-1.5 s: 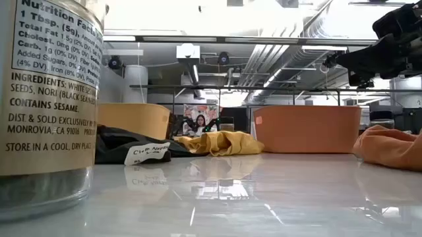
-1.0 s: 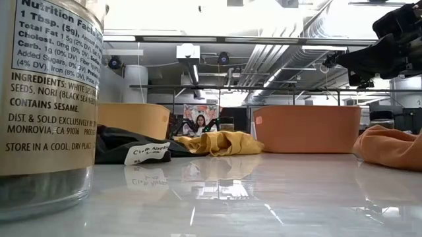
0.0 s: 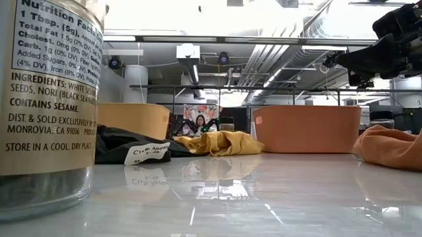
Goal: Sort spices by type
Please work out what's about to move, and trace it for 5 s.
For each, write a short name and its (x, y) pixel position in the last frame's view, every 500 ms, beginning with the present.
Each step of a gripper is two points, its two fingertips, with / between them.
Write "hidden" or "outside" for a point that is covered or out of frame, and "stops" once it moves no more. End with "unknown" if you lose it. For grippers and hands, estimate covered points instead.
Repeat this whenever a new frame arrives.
robot's right gripper: (338, 61)/(338, 61) (338, 61)/(338, 61) (338, 61)/(338, 61) (338, 61)/(338, 61) (338, 61)/(338, 61) outside outside outside outside outside outside

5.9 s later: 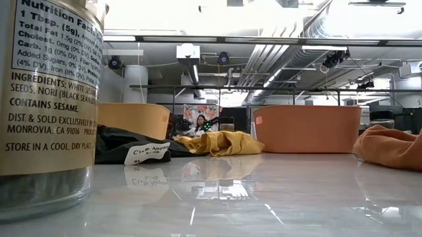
reddish-brown spice jar: hidden hidden hidden (286, 33) (294, 79) (322, 109) hidden hidden hidden hidden hidden
robot's left gripper: (98, 44)/(98, 44) (98, 44)/(98, 44) (98, 44)/(98, 44) (98, 44)/(98, 44) (98, 44)/(98, 44) (98, 44)/(98, 44) (98, 44)/(98, 44) (98, 44)/(98, 44) (98, 44)/(98, 44) (98, 43)/(98, 43) outside
robot's right gripper: outside outside outside (268, 27)/(285, 34) (295, 83)/(310, 80) (318, 115)/(334, 113) (310, 119)/(334, 117) (304, 91)/(326, 92) (275, 41)/(294, 60) (232, 18)/(248, 47) (231, 15)/(246, 45)

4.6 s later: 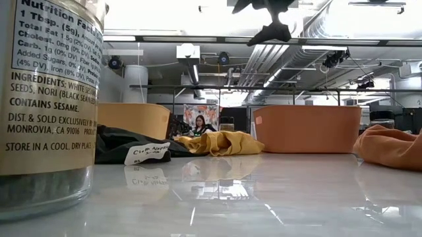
labeled spice jar with tan lid: hidden hidden hidden hidden hidden hidden hidden hidden (151, 127) (168, 127) (190, 127)
black cloth napkin with white label: (137, 145) (137, 145) (137, 145) (137, 145) (137, 145) (137, 145) (137, 145) (138, 145) (143, 145) (149, 146) (155, 146)
robot's left gripper: (98, 42)/(98, 42) outside (123, 9)/(123, 9) (118, 57)/(118, 57) (89, 78)/(89, 78) (78, 90)/(78, 90) (81, 98)/(81, 98) (88, 97)/(88, 97) (142, 102)/(142, 102) (203, 99)/(203, 99) (183, 53)/(183, 53)
robot's right gripper: (231, 17)/(246, 46) (231, 16)/(246, 45) (231, 18)/(246, 46) (233, 20)/(247, 47) (234, 26)/(249, 50) (235, 28)/(250, 51) (234, 29)/(251, 51) (235, 30)/(251, 51) (234, 30)/(252, 52) (234, 29)/(251, 52) (227, 25)/(241, 50)

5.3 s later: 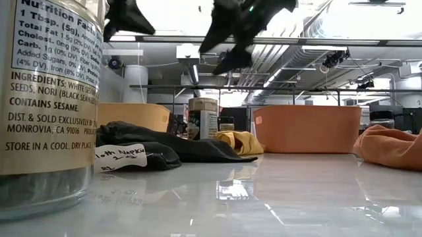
labeled spice jar with tan lid: (203, 126) (203, 126) (204, 126) (206, 123) (269, 101) hidden hidden hidden hidden hidden hidden
robot's left gripper: (154, 27)/(154, 27) (140, 35)/(140, 35) (141, 39)/(141, 39) (142, 42)/(142, 42) (141, 43)/(141, 43) (141, 43)/(141, 43) (141, 44)/(141, 44) (141, 45)/(141, 45) (138, 48)/(138, 48) stops
robot's right gripper: (198, 58)/(211, 78) (195, 98)/(207, 106) (191, 114)/(205, 119) (194, 103)/(206, 108) (266, 64)/(279, 64) (286, 107)/(303, 108) (284, 117)/(306, 117) (269, 94)/(289, 95) (229, 62)/(245, 73) (216, 45)/(234, 61) (215, 41)/(233, 60)

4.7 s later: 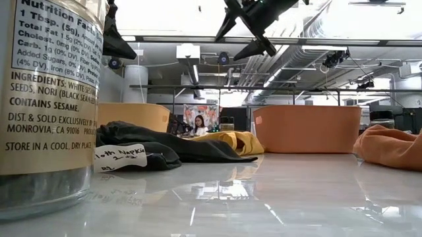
robot's left gripper: (136, 51)/(136, 51) (136, 51)/(136, 51) (153, 51)/(154, 46) (118, 80)/(122, 76) (46, 110)/(50, 116) (30, 105)/(26, 109) (33, 111)/(32, 113) (25, 120)/(23, 123) (25, 125)/(24, 129) (26, 127)/(26, 129) (31, 129)/(31, 130)
robot's right gripper: (215, 41)/(232, 59) (215, 41)/(233, 60) (221, 44)/(237, 67) (239, 42)/(250, 63) (229, 47)/(240, 64) (228, 49)/(239, 65) (228, 49)/(239, 65) (227, 51)/(238, 66) (225, 57)/(237, 72) (225, 58)/(238, 72) (232, 45)/(245, 59)

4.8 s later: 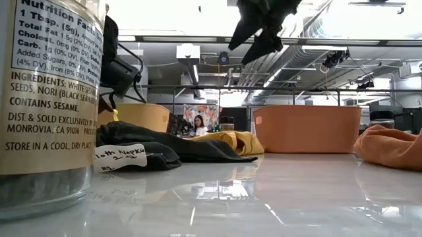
robot's left gripper: (27, 127)/(27, 128) (41, 118)/(40, 118) (22, 102)/(16, 104) (5, 105)/(4, 105) (7, 109)/(7, 109) (12, 112)/(12, 112) (24, 117)/(24, 117) (76, 119)/(76, 119) (148, 116)/(148, 116) (151, 104)/(153, 102) (146, 118)/(154, 115)

